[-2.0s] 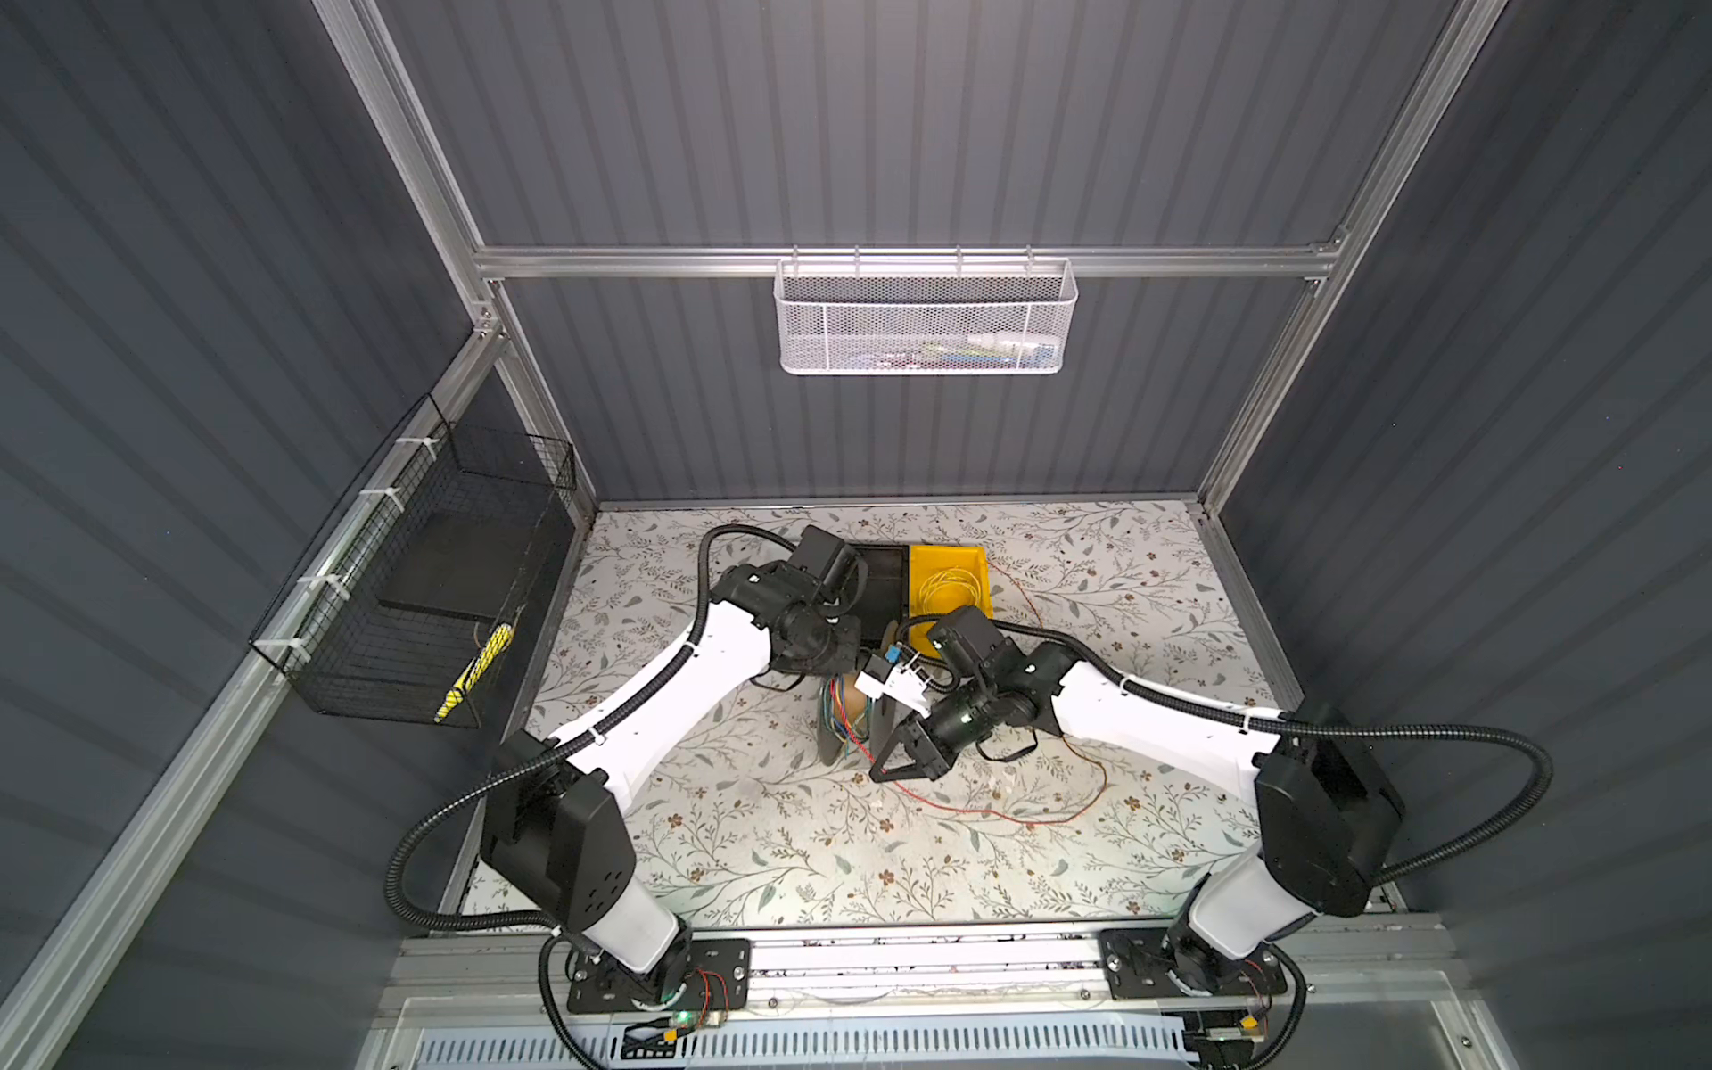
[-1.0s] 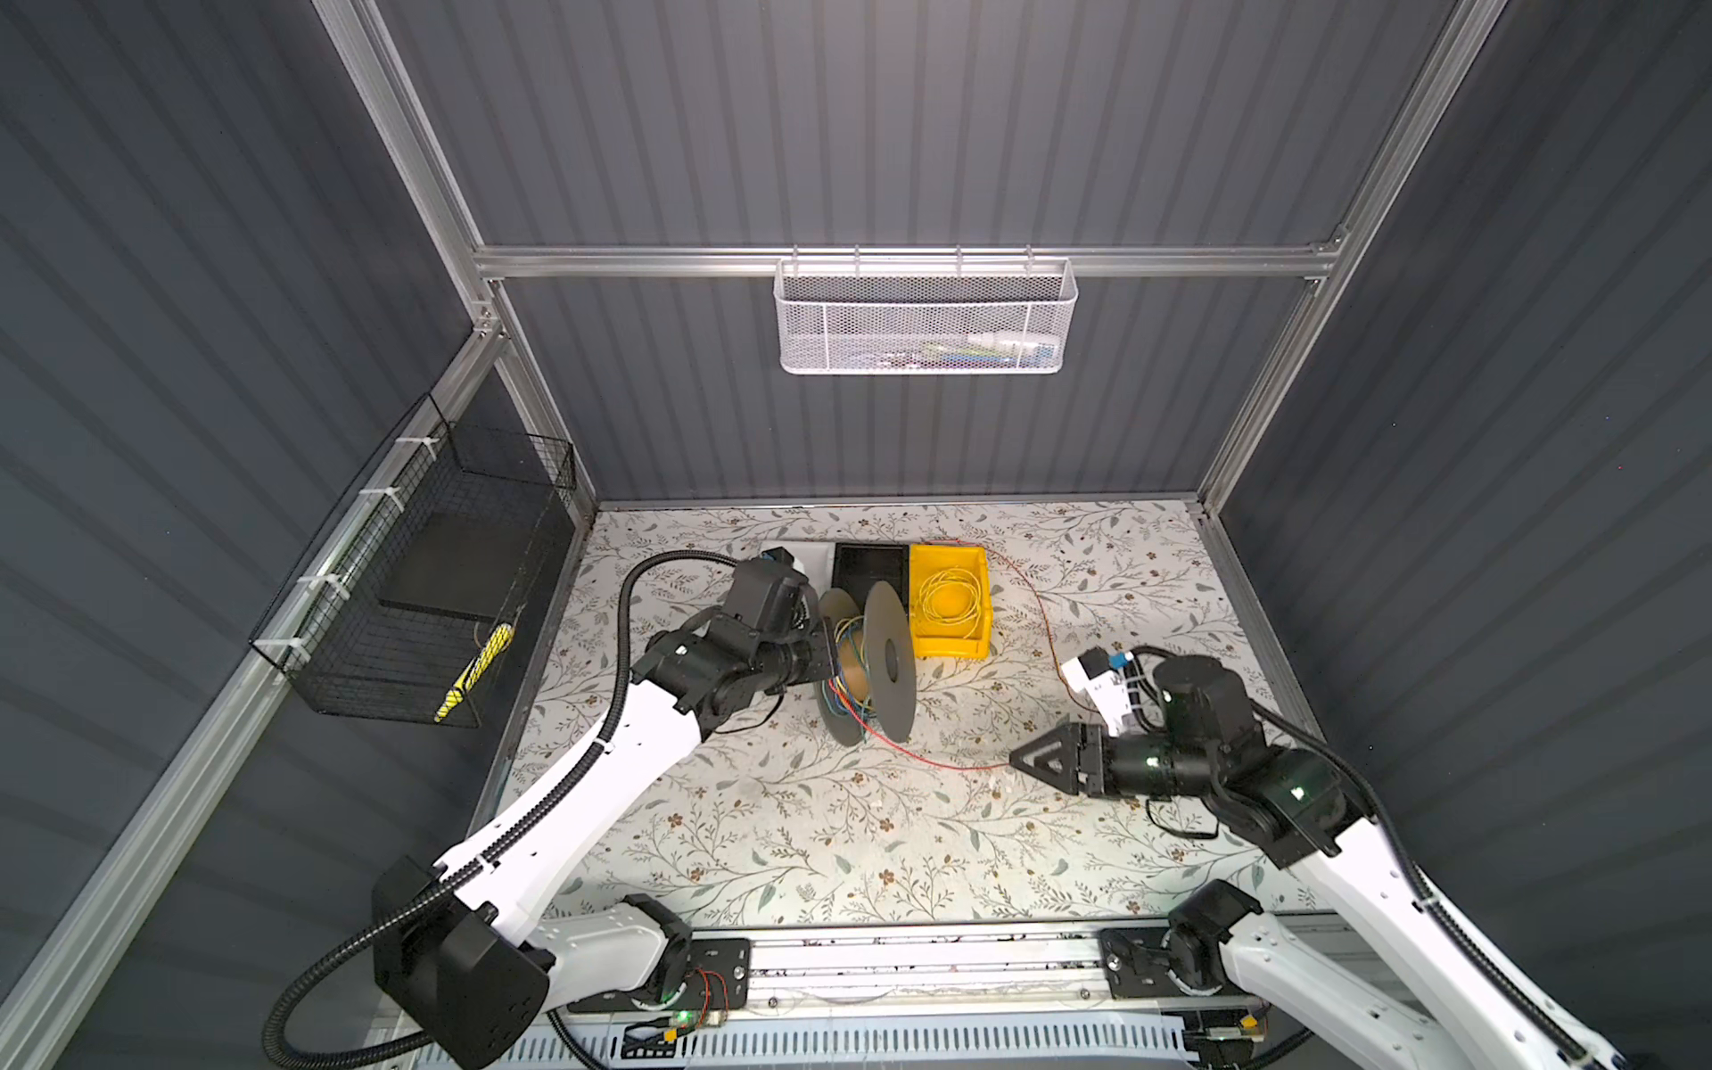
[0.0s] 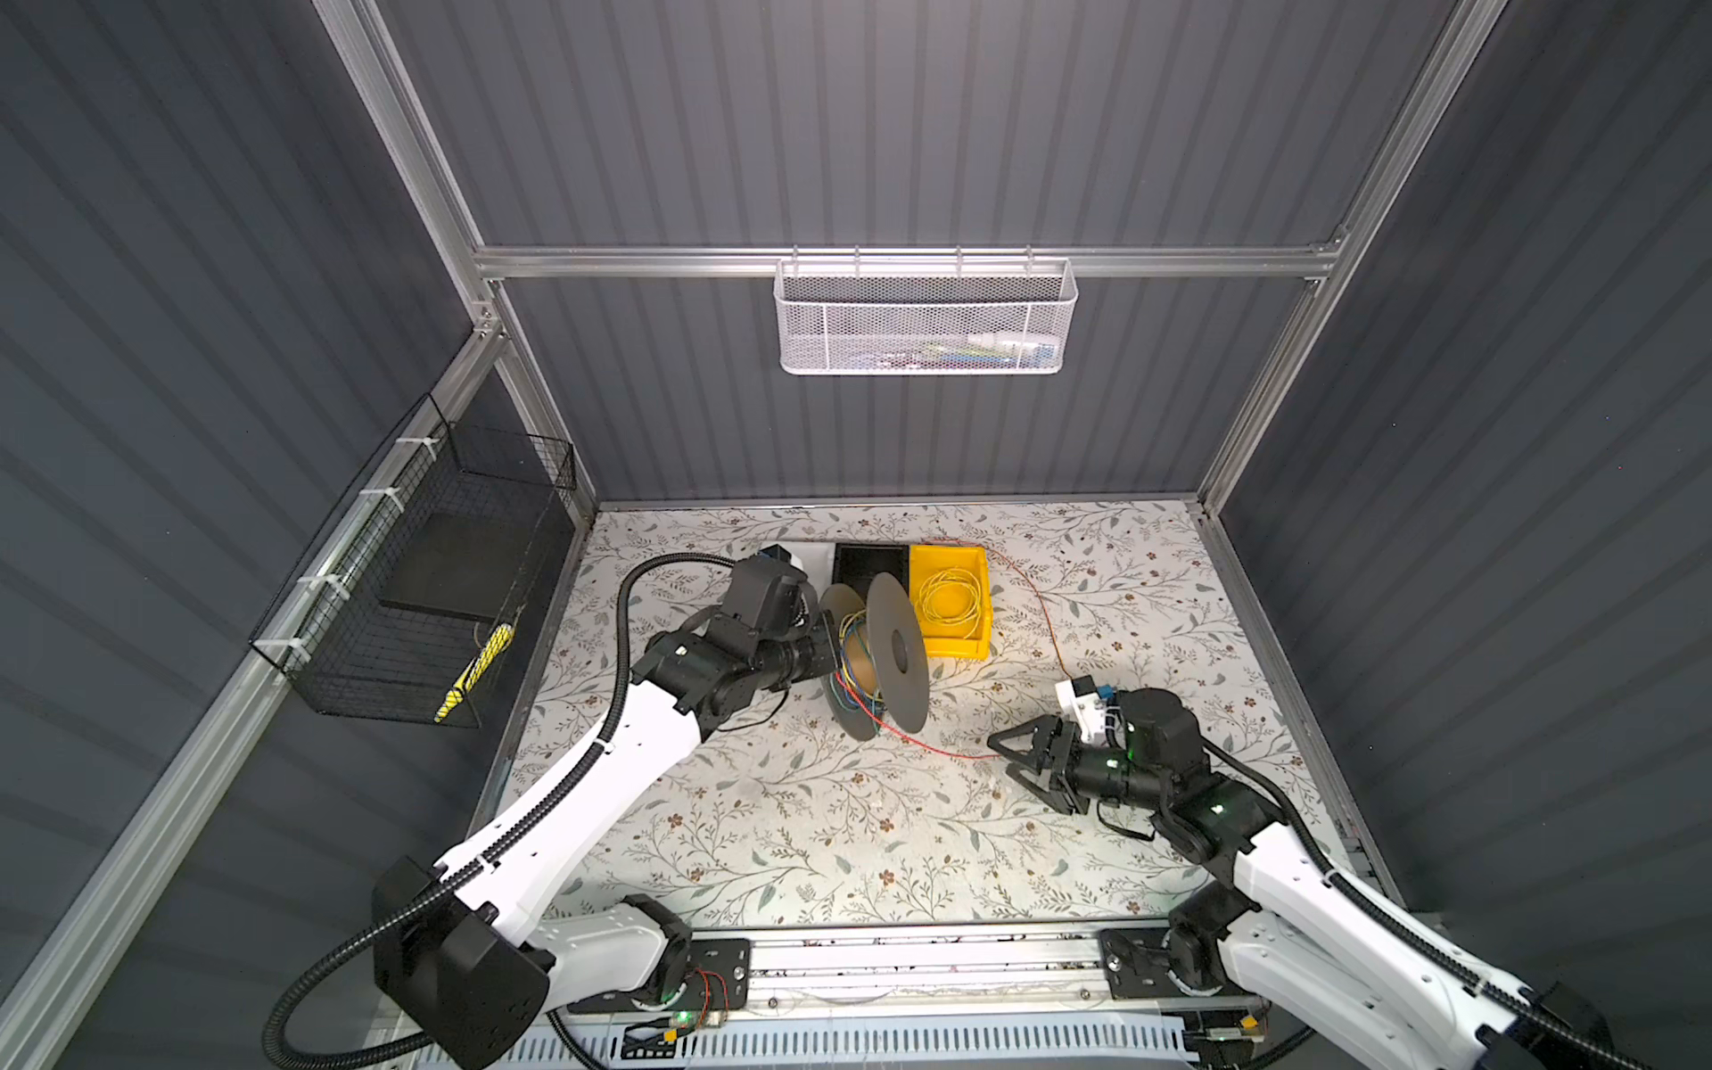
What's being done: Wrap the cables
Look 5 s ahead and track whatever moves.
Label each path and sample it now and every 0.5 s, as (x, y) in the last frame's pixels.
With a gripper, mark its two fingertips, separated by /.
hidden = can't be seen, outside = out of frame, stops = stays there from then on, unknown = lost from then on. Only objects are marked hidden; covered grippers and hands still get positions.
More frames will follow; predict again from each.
grey cable spool: (875, 658) (885, 653) (928, 683) (950, 740) (946, 784) (929, 790) (923, 708) (939, 611) (979, 554) (1015, 579) (995, 580)
red cable: (1003, 666) (1033, 626) (1035, 611) (1013, 574) (976, 579) (965, 578) (918, 531) (860, 465) (926, 500) (952, 563) (936, 575)
robot's left gripper: (835, 642)/(838, 641) (839, 640)/(842, 639) (875, 656)/(877, 656) (909, 720)/(911, 721) (907, 746)/(909, 748) (897, 755)/(900, 757) (894, 697)/(897, 698) (899, 628)/(903, 628) (954, 584)/(957, 582) (1001, 591)/(1003, 590) (959, 609)/(961, 608)
robot's right gripper: (990, 740)/(1007, 765) (999, 728)/(999, 729) (1015, 696)/(1016, 697) (1012, 665)/(1014, 667) (1003, 620)/(1006, 627) (1000, 563)/(1000, 563) (975, 532)/(975, 532) (965, 523)/(965, 523) (1009, 602)/(1009, 602) (1093, 653)/(1093, 653) (1049, 647)/(1049, 647)

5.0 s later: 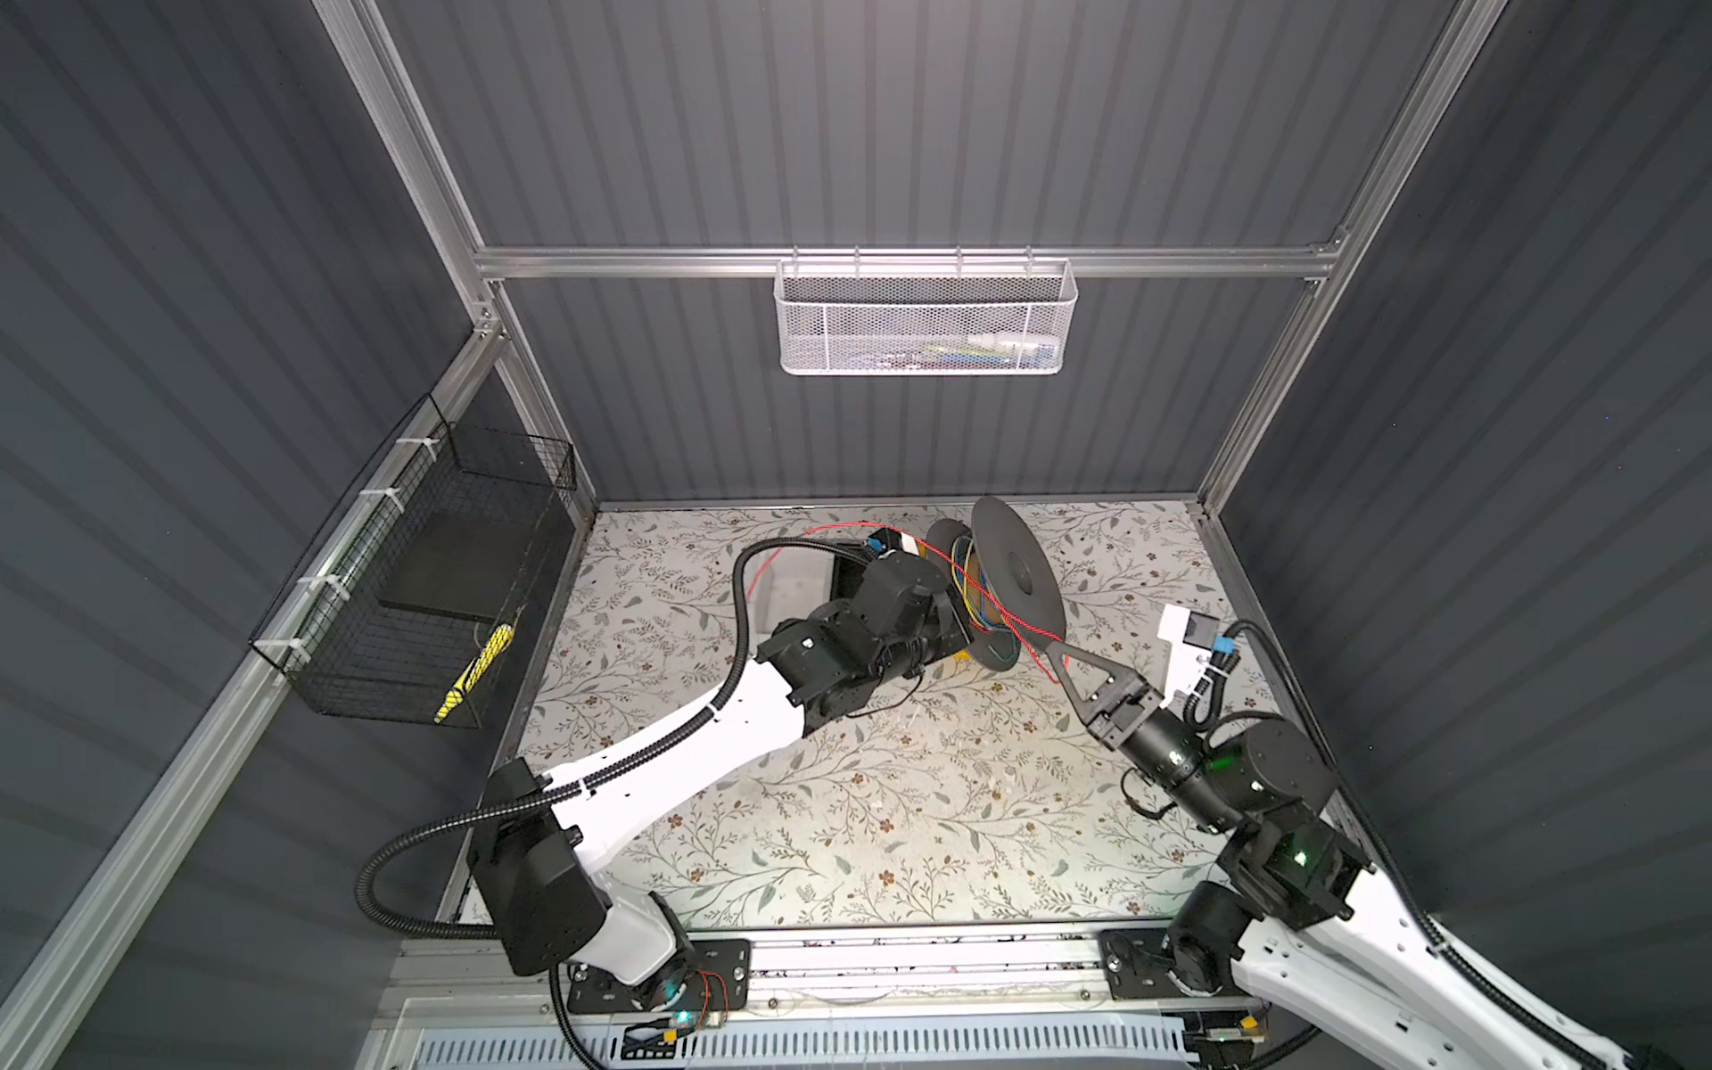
grey cable spool: (995, 580) (1002, 586) (1008, 592) (1005, 565) (1007, 577) (969, 615) (937, 646) (927, 655) stops
red cable: (936, 575) (988, 578) (1015, 567) (1014, 493) (1079, 469) (1071, 532) (1063, 589) (1054, 617) (1045, 644) stops
robot's left gripper: (959, 609)/(961, 608) (960, 618)/(963, 616) (975, 628)/(977, 627) (958, 571)/(961, 570) (963, 608)/(965, 608) (927, 649)/(930, 650) (885, 650)/(887, 651) (862, 650)/(865, 651) (865, 661)/(868, 662) stops
robot's right gripper: (1049, 647)/(1049, 647) (1095, 667)/(1095, 667) (1119, 684)/(1119, 685) (1154, 682)/(1153, 685) (1212, 638)/(1216, 648) (1131, 577)/(1164, 586) (1102, 601)/(1103, 628) (1103, 635)/(1102, 662) (1095, 616)/(1095, 658) (1064, 667)/(1061, 713) (1029, 678)/(1031, 712)

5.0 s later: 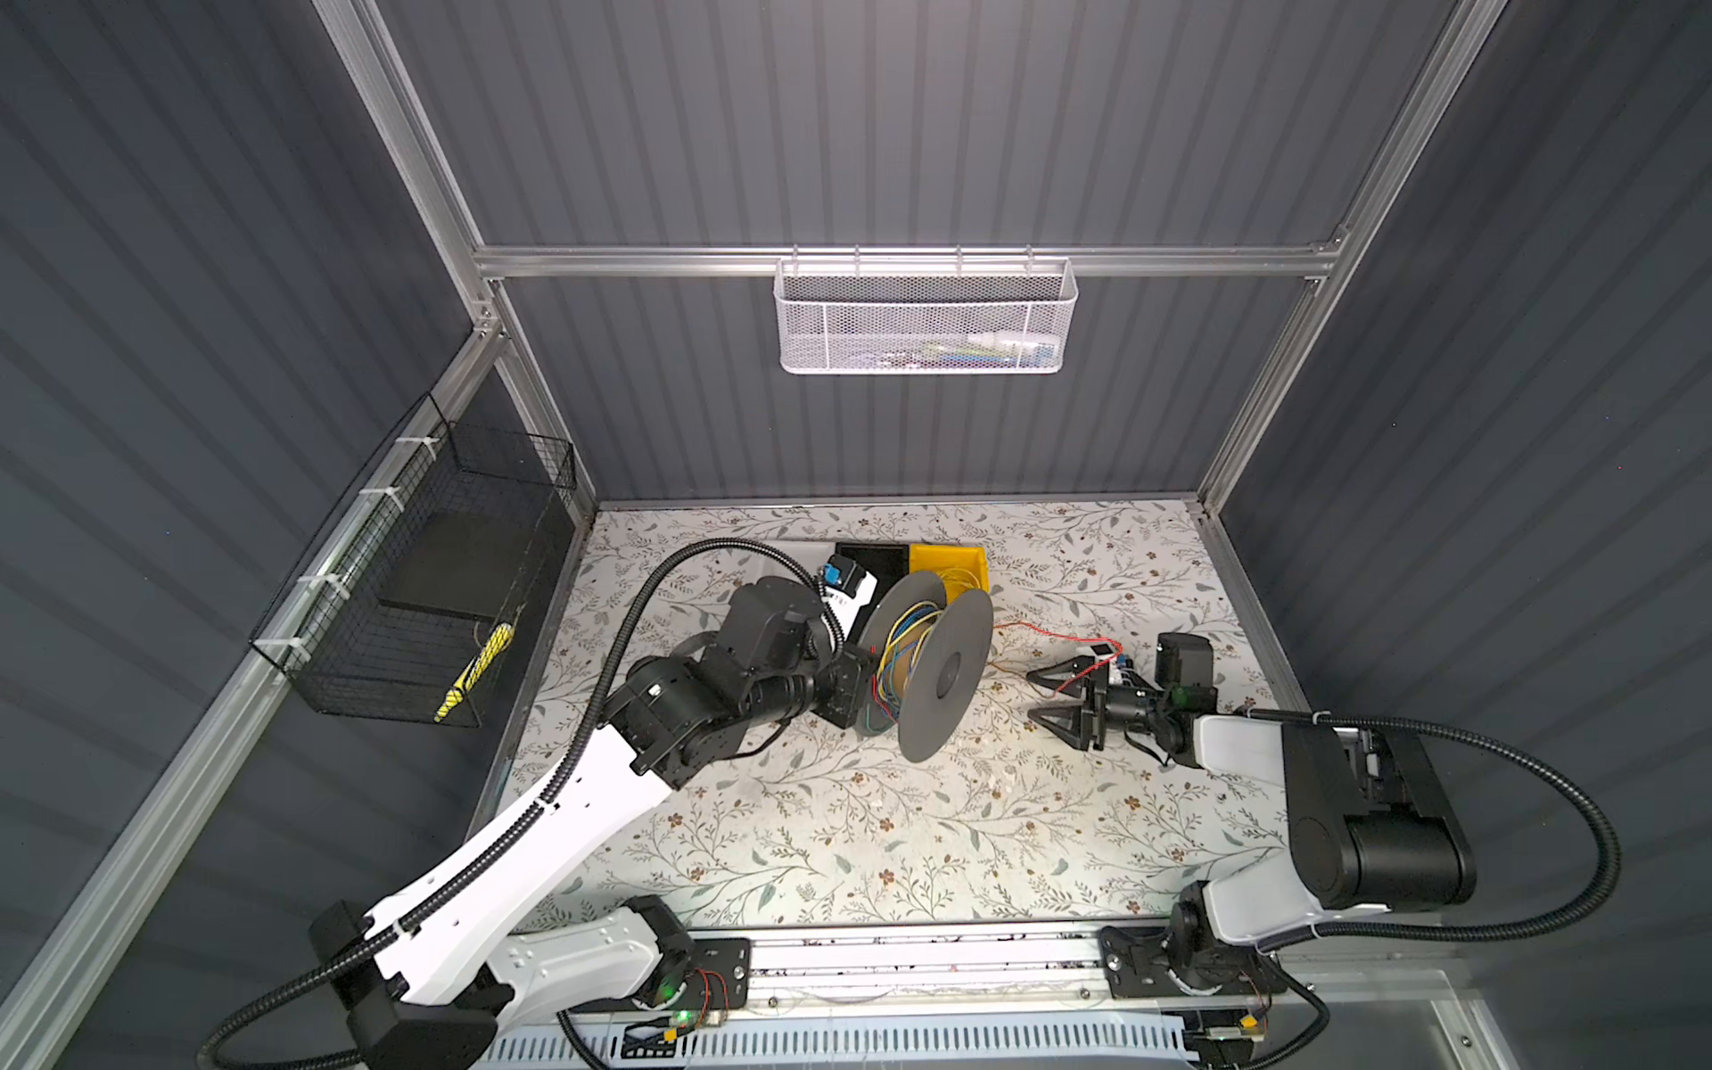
grey cable spool: (923, 666) (912, 669) (911, 671) (908, 671) (907, 671) (900, 708) (898, 762) (901, 719) (914, 630) (920, 554) (933, 559)
red cable: (1038, 647) (1038, 653) (1042, 678) (1036, 684) (1037, 704) (1044, 630) (1044, 554) (1060, 507) (1060, 515) (1035, 618) (1099, 610)
robot's left gripper: (874, 661)/(877, 662) (868, 665)/(871, 666) (866, 667)/(869, 668) (863, 667)/(866, 668) (861, 666)/(863, 667) (850, 687)/(852, 688) (845, 761)/(847, 763) (878, 689)/(881, 691) (894, 606)/(897, 606) (877, 567)/(880, 565) (894, 548)/(895, 546)
robot's right gripper: (1029, 678)/(1031, 712) (1022, 653)/(1023, 679) (1005, 697)/(1009, 727) (981, 708)/(985, 731) (983, 714)/(983, 715) (1021, 630)/(1021, 631) (1086, 474)/(1086, 474) (1037, 421)/(1038, 422) (1045, 463)/(1045, 463) (1036, 667)/(1036, 667) (1074, 747)/(1074, 747)

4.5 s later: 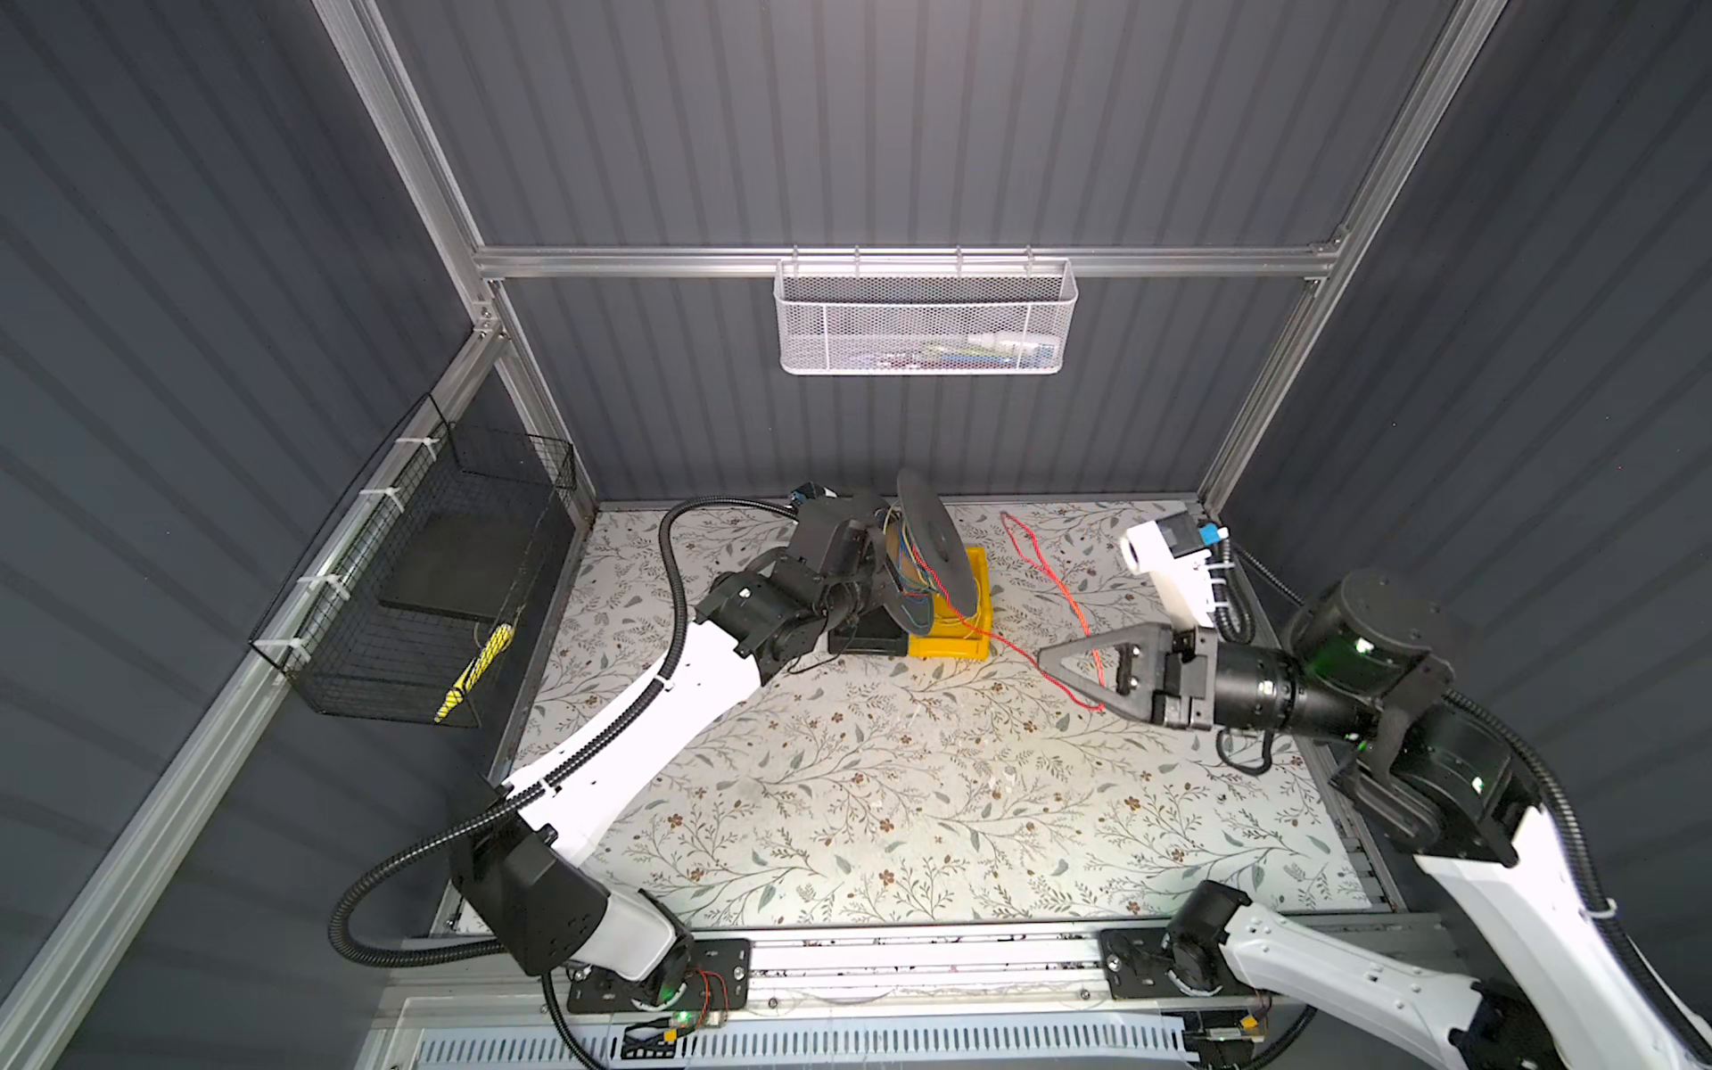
grey cable spool: (920, 554) (933, 559) (945, 565) (953, 580) (943, 632) (943, 651) (951, 648) (983, 674) (992, 646) (985, 611) (1000, 566)
red cable: (1035, 618) (1099, 610) (1163, 603) (1194, 591) (1090, 562) (1068, 530) (1101, 494) (1037, 455) (991, 450) (998, 449) (1032, 434)
robot's left gripper: (877, 567)/(880, 565) (894, 548)/(895, 546) (892, 535)/(893, 534) (886, 604)/(886, 604) (872, 661)/(873, 662) (866, 629)/(867, 630) (873, 638)/(874, 639) (920, 693)/(922, 694) (928, 669)/(931, 671) (930, 638)/(933, 640) (953, 603)/(956, 603)
robot's right gripper: (1036, 666)/(1036, 666) (1073, 747)/(1074, 747) (1191, 707)/(1191, 708) (1200, 595)/(1201, 595) (1068, 537)/(1068, 537) (1128, 575)/(1129, 575) (1137, 536)/(1137, 536) (1050, 476)/(1050, 476) (989, 479)/(989, 479) (973, 474)/(973, 474) (1004, 530)/(1004, 530)

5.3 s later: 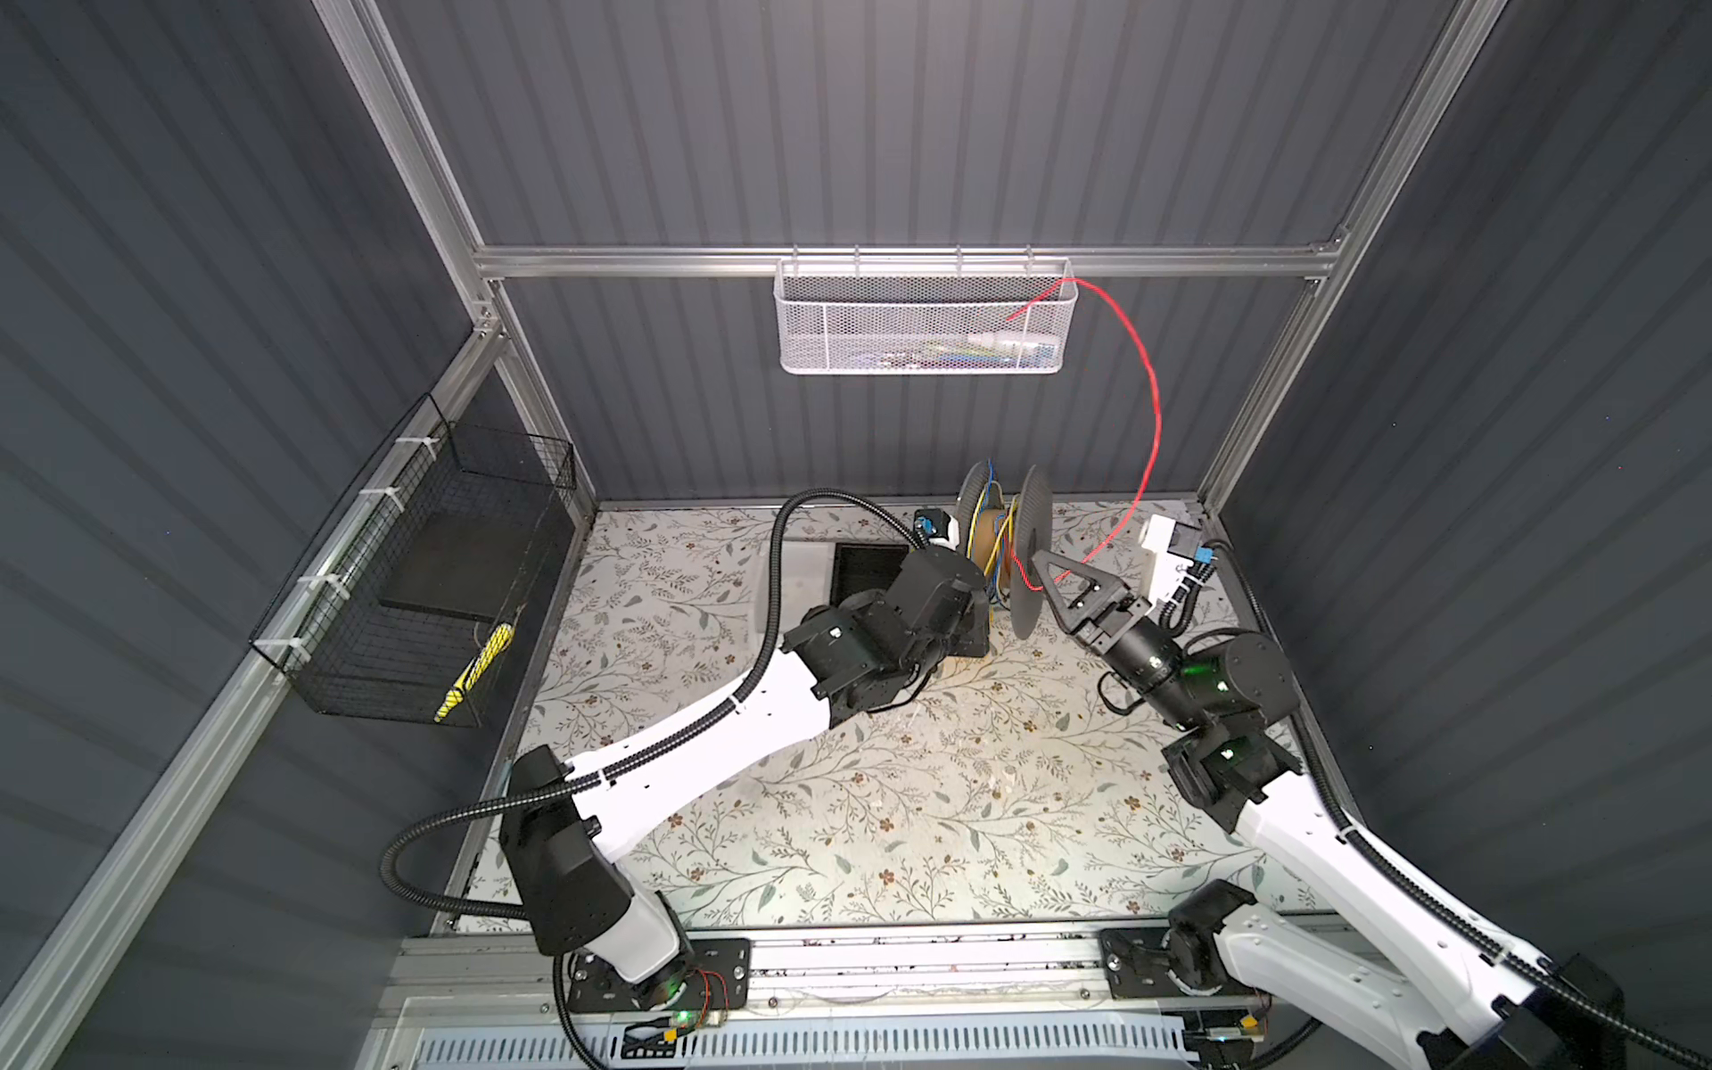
grey cable spool: (1003, 548) (988, 522) (973, 520) (982, 619) (963, 738) (945, 801) (923, 824) stops
red cable: (1099, 423) (1196, 478) (1013, 377) (1052, 431) (1072, 523) (1086, 682) (1070, 733) stops
robot's left gripper: (963, 595)/(966, 595) (957, 561)/(960, 560) (955, 550)/(957, 549) (936, 652)/(938, 653) (908, 745)/(910, 746) (892, 802)/(894, 804) (873, 820)/(875, 821) stops
robot's right gripper: (1033, 559)/(1032, 559) (1114, 595)/(1113, 595) (1079, 597)/(1079, 598) (1167, 570)/(1176, 581) (1137, 581)/(1143, 605) (1119, 581)/(1126, 602) (1123, 645)/(1141, 672) (1072, 692)/(1092, 716) (1060, 692)/(1079, 711) (1106, 663)/(1130, 686) (1070, 695)/(1086, 714)

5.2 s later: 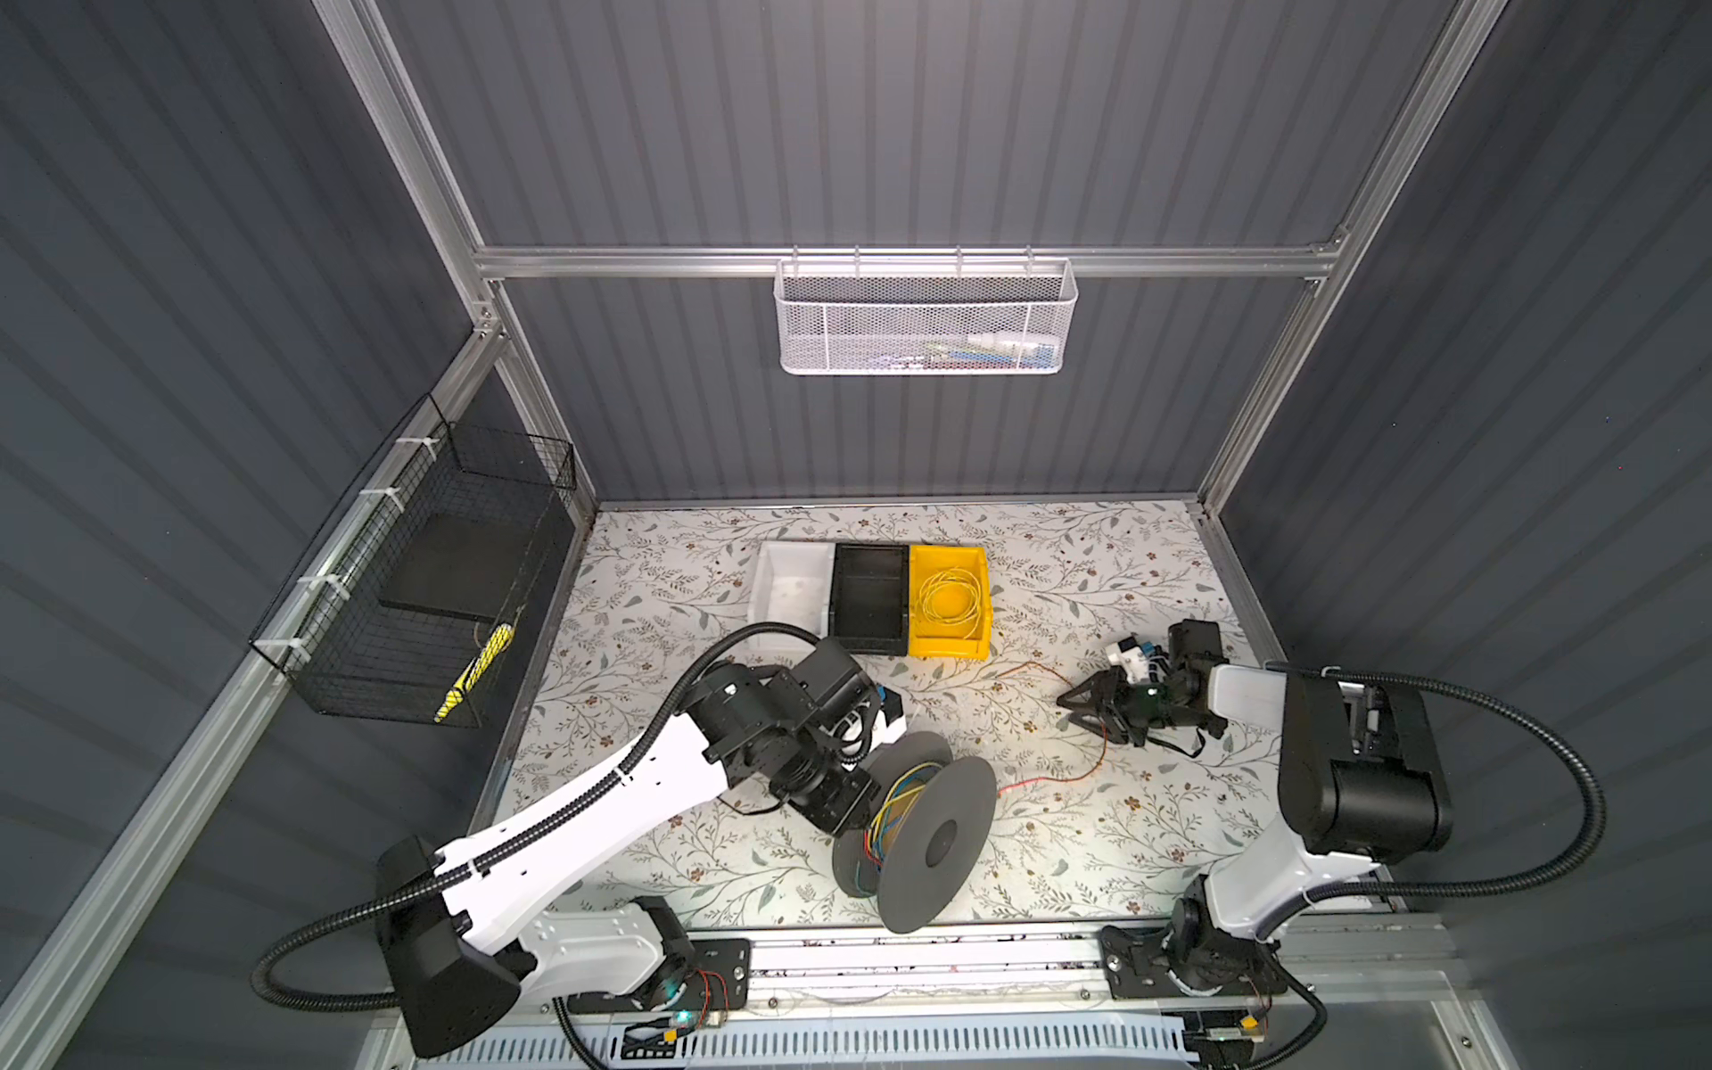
grey cable spool: (915, 829) (915, 829) (945, 737) (975, 645) (1001, 552) (1046, 509) (1064, 555) (1045, 652) (1021, 651) (1009, 656) (1006, 666)
red cable: (1062, 728) (1054, 706) (1031, 647) (1008, 588) (1034, 580) (1175, 621) (1229, 566) (1213, 462) (1060, 472) (989, 517) (982, 559)
robot's left gripper: (864, 822)/(866, 824) (865, 822)/(867, 823) (913, 742)/(915, 743) (923, 693)/(926, 694) (971, 593)/(974, 592) (1008, 545)/(1010, 544) (1032, 585)/(1032, 584) (970, 698)/(970, 699) (944, 697)/(946, 699) (945, 672)/(946, 674) (937, 682)/(939, 684)
robot's right gripper: (1061, 700)/(1072, 714) (1071, 668)/(1071, 669) (1101, 470)/(1101, 470) (1020, 512)/(1020, 513) (1039, 625)/(1039, 625) (1174, 654)/(1174, 654) (1277, 626)/(1277, 626) (1176, 512)/(1177, 512) (1029, 523)/(1029, 523) (969, 536)/(970, 535) (957, 547)/(957, 547)

